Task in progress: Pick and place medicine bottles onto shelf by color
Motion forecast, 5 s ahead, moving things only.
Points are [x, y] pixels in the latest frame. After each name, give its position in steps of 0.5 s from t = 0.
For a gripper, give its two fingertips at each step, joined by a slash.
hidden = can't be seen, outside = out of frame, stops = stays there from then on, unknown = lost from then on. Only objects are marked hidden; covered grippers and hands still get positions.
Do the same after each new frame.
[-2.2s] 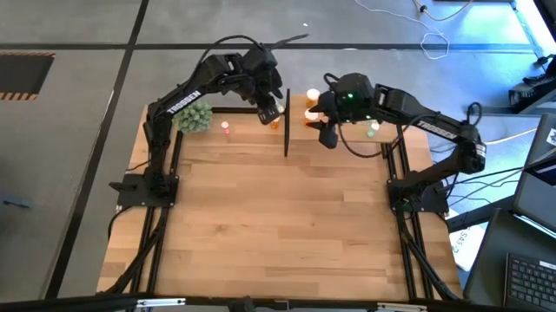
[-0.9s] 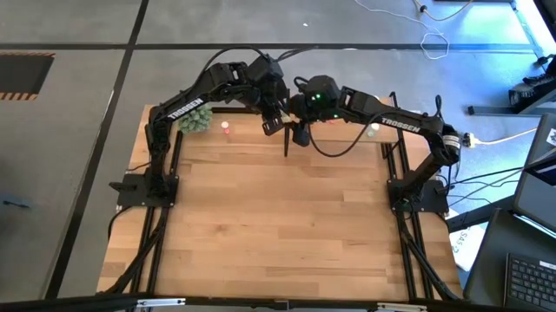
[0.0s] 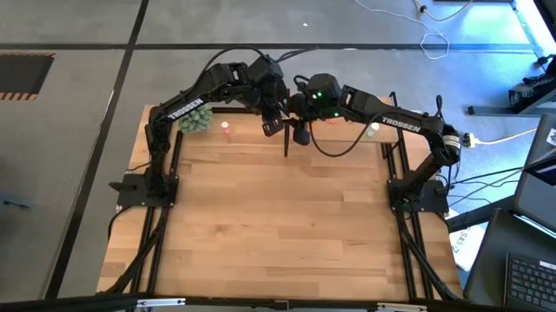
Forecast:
small yellow medicine bottle: [284, 117] [284, 117] [284, 117] [284, 116] [306, 105] [344, 102] [352, 111] [355, 120] [358, 130] stops
robot's left gripper: [279, 111]/[281, 116] [279, 111]/[281, 116] [281, 108]/[283, 117] [279, 94]/[282, 104] [272, 85]/[277, 95] [275, 88]/[279, 98] [283, 98]/[284, 108] [281, 94]/[282, 103] [283, 91]/[285, 101] stops
robot's right gripper: [278, 123]/[279, 114] [279, 121]/[279, 115] [278, 122]/[279, 115] [279, 119]/[280, 112] [302, 107]/[304, 101] [339, 105]/[343, 100] [346, 112]/[351, 108] [347, 123]/[352, 120] [354, 128]/[359, 126] [357, 133]/[363, 132] [353, 130]/[359, 129]

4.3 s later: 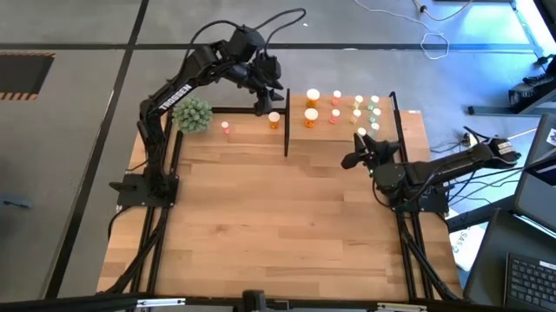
robot's right gripper: [356, 133]/[361, 132] [357, 130]/[363, 130] [353, 128]/[359, 128] [354, 126]/[360, 126] [354, 126]/[360, 126] [354, 127]/[360, 126] [351, 127]/[360, 127] [351, 125]/[361, 124] [351, 123]/[361, 122] [360, 118]/[370, 117] [360, 110]/[371, 107]

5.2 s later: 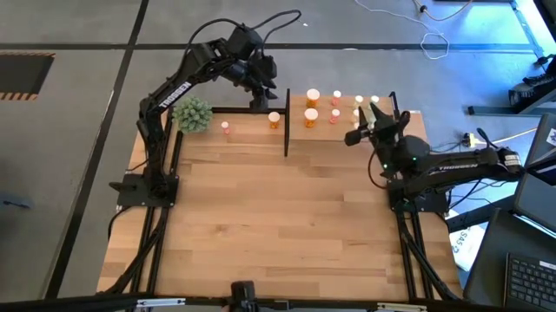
robot's left gripper: [277, 88]/[278, 98] [255, 84]/[259, 92] [236, 104]/[241, 110] [228, 115]/[233, 120] [226, 119]/[231, 125] [225, 119]/[230, 124] [226, 120]/[231, 125] [224, 121]/[229, 126] [222, 124]/[227, 129] [224, 124]/[227, 127] [227, 121]/[230, 124]
robot's right gripper: [359, 107]/[370, 103] [363, 100]/[374, 94] [357, 108]/[367, 98] [352, 111]/[360, 101] [337, 114]/[344, 102] [328, 126]/[332, 114] stops

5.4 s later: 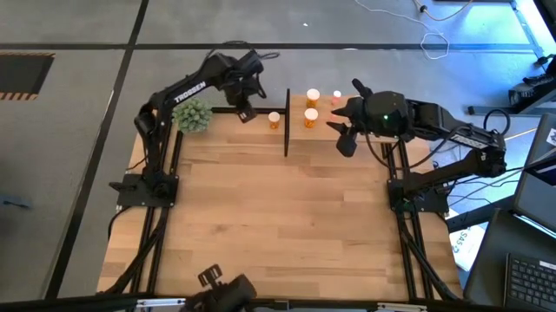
small pink medicine bottle: hidden [265, 107] [272, 116] [273, 117] [274, 117] [275, 118] [275, 118] [275, 118] [275, 117] [275, 115] [279, 107]
robot's left gripper: [240, 109]/[243, 113] [259, 101]/[261, 105] [267, 109]/[268, 113] [269, 112]/[270, 117] [269, 112]/[270, 117] [269, 112]/[270, 117] [269, 112]/[270, 117] [270, 111]/[272, 118] [274, 106]/[276, 115] [265, 86]/[268, 95] [254, 75]/[259, 84]
robot's right gripper: [327, 124]/[332, 113] [314, 126]/[319, 113] [292, 127]/[293, 114] [276, 126]/[278, 114] [269, 125]/[271, 113] [269, 122]/[270, 113] [269, 121]/[270, 114] [269, 121]/[270, 114] [269, 121]/[270, 114] [269, 120]/[270, 114] [278, 110]/[279, 104]

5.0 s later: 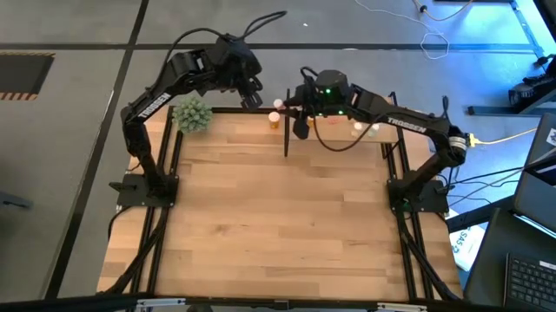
small pink medicine bottle: [279, 107] [306, 105] [330, 106] [336, 112] [336, 119] [336, 126] stops
robot's left gripper: [254, 75]/[259, 84] [253, 74]/[258, 83] [259, 79]/[263, 88] [263, 80]/[266, 88] stops
robot's right gripper: [278, 110]/[279, 104] [305, 108]/[307, 102] [332, 109]/[336, 104] [334, 121]/[339, 118] [340, 126]/[346, 124] [332, 129]/[337, 127] stops

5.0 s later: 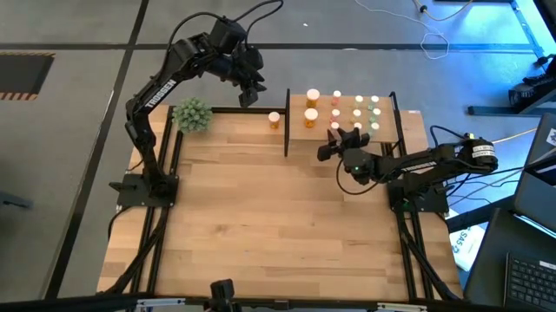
robot's left gripper: [264, 81]/[266, 89] [265, 81]/[267, 89] [265, 81]/[267, 89] [263, 82]/[265, 90] [258, 86]/[260, 93] [260, 90]/[262, 96] [264, 95]/[267, 101] [270, 101]/[270, 108] [273, 109]/[273, 116] stops
robot's right gripper: [329, 130]/[337, 127] [328, 128]/[337, 125] [331, 124]/[340, 121] [334, 117]/[344, 114] [345, 108]/[355, 104] [350, 92]/[361, 84] [340, 124]/[345, 113] [332, 124]/[336, 114] [328, 128]/[330, 118] stops

